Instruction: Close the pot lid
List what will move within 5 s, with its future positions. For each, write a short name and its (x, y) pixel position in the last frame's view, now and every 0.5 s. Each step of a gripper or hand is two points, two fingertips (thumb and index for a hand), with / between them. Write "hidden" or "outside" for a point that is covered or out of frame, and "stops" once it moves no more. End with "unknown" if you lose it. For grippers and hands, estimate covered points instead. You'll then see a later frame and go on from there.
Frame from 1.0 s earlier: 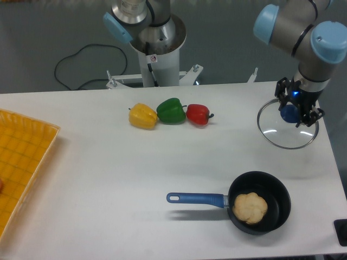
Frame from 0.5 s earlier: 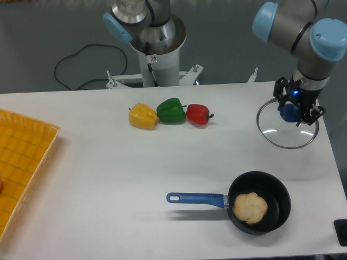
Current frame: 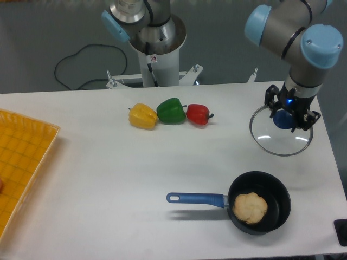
glass lid with blue knob: (281, 130) (276, 144) (272, 162) (266, 177) (264, 184) (263, 192) (263, 198) (262, 200) (261, 201) stops
gripper: (291, 128)/(274, 117) (285, 143)/(268, 132) (282, 161)/(264, 150) (277, 175)/(259, 165) (274, 182)/(256, 172) (273, 190)/(255, 179) (274, 196)/(256, 186) (273, 198)/(256, 187) (272, 201)/(254, 190) stops

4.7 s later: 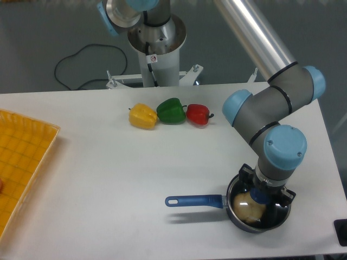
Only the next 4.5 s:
glass lid with blue knob: (259, 200) (258, 199) (257, 198) (256, 197) (256, 195) (253, 193) (252, 191) (250, 189) (247, 186) (247, 186)
black saucepan with blue handle: (250, 202) (250, 201) (249, 201) (249, 200) (248, 199) (246, 198) (245, 196) (243, 194) (242, 191) (242, 191)
beige bread bun: (249, 207) (249, 206) (248, 205) (247, 204) (247, 204) (245, 201) (244, 200) (243, 198) (241, 196) (241, 196)
human hand: outside outside outside outside outside outside outside outside (170, 227)/(168, 210) (170, 232)/(169, 217)
gripper: (270, 201)/(252, 189) (271, 197)/(252, 185) (269, 197)/(251, 185) (267, 197)/(249, 186) (267, 194)/(249, 182) (263, 192)/(245, 180) (268, 193)/(240, 176) (265, 188)/(238, 170) (253, 173)/(226, 156) (260, 160)/(232, 144)

